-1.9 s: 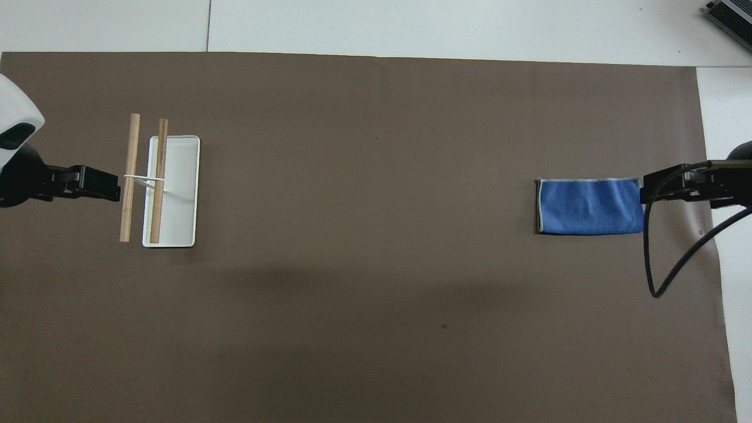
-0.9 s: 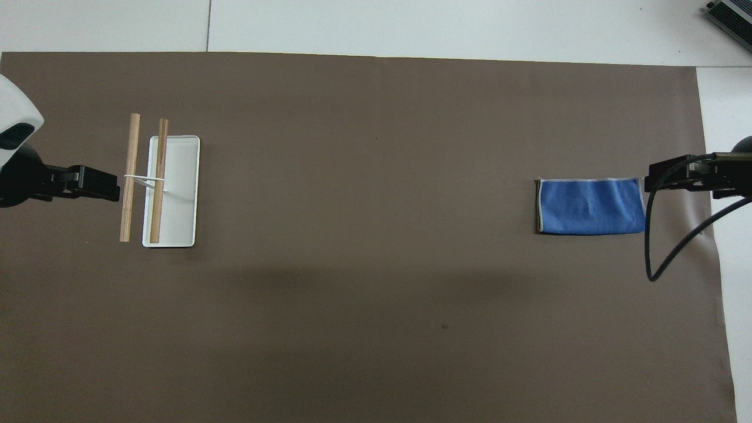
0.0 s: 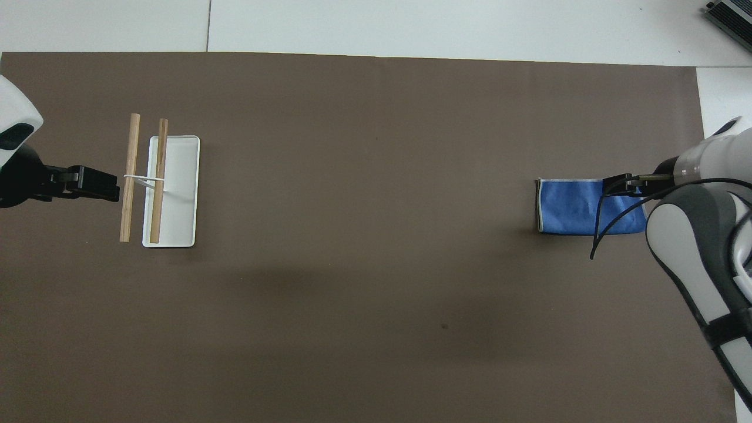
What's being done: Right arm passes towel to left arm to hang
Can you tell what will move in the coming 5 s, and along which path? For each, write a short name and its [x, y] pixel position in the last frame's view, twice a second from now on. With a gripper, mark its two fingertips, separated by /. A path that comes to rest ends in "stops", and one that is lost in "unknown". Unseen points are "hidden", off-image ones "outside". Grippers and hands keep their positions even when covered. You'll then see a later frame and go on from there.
blue towel: [592, 207] [592, 207] [592, 207] [592, 207] [592, 207] [592, 206] [589, 204] [571, 196] [515, 181] [474, 179] [425, 189]
robot's left gripper: [114, 193]/[51, 194] [114, 193]/[50, 193] [110, 192]/[47, 193] [109, 192]/[46, 194] [109, 192]/[46, 194] [109, 191]/[45, 192] [104, 191]/[41, 192] [104, 188]/[40, 190] [94, 179]/[33, 183] [162, 168]/[113, 191] [270, 156]/[235, 192]
robot's right gripper: [661, 194]/[612, 192] [633, 194]/[590, 192] [618, 205]/[577, 203] [617, 209]/[577, 207] [614, 212]/[574, 210] [610, 212]/[576, 210] [594, 210]/[589, 210] [587, 200]/[581, 200] [526, 185]/[520, 184] [487, 181]/[482, 179] [435, 193]/[430, 190]

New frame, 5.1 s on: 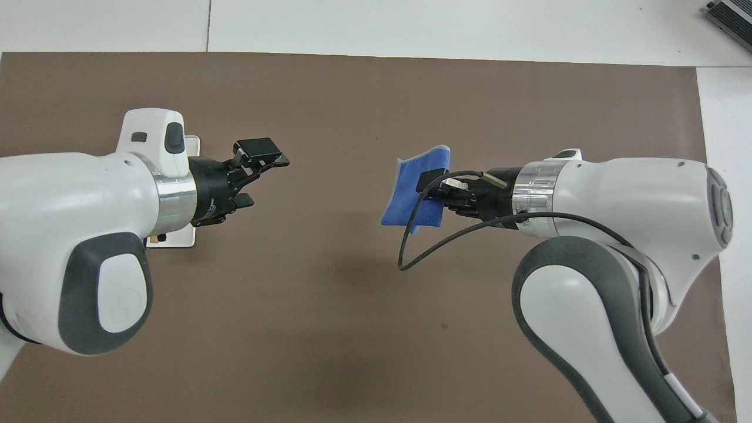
blue towel: [418, 190] [386, 203] [374, 200] [371, 199] [372, 199] [373, 205] [341, 210] [278, 182] [202, 157] [150, 154] [140, 163]
robot's left gripper: [282, 158]/[250, 196] [337, 170]/[314, 213] [358, 177]/[340, 223] [358, 178]/[343, 220] [354, 197]/[354, 199] [354, 197]/[354, 198] [341, 188]/[341, 189] [273, 150]/[273, 151] [174, 126]/[174, 127] [105, 122]/[105, 123] [75, 148]/[75, 149]
robot's right gripper: [430, 194]/[425, 191] [396, 208]/[391, 204] [381, 201]/[377, 197] [381, 200]/[377, 196] [381, 200]/[377, 196] [383, 201]/[376, 194] [423, 203]/[389, 176] [503, 203]/[457, 185] [573, 191]/[520, 184] [606, 191]/[550, 186] [638, 179]/[579, 172]

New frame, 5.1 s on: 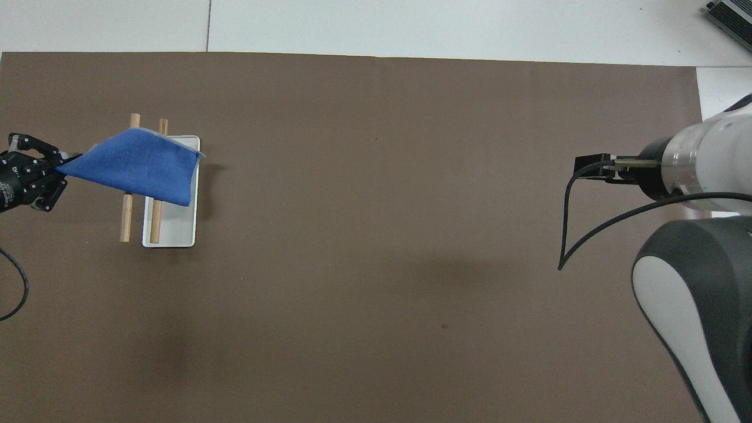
blue towel: [140, 166] [145, 170] [147, 172] [155, 171] stops
robot's left gripper: [76, 156]/[77, 157] [83, 177]/[84, 178] [77, 170]/[84, 192] [54, 161]/[61, 196] [11, 154]/[7, 191] outside [99, 158]/[56, 172] [108, 176]/[62, 182] [109, 187]/[56, 191] [114, 187]/[48, 191] [125, 171]/[62, 176]
robot's right gripper: [646, 177]/[585, 171] [666, 178]/[602, 170] [687, 192]/[623, 182] [688, 197]/[624, 187] stops

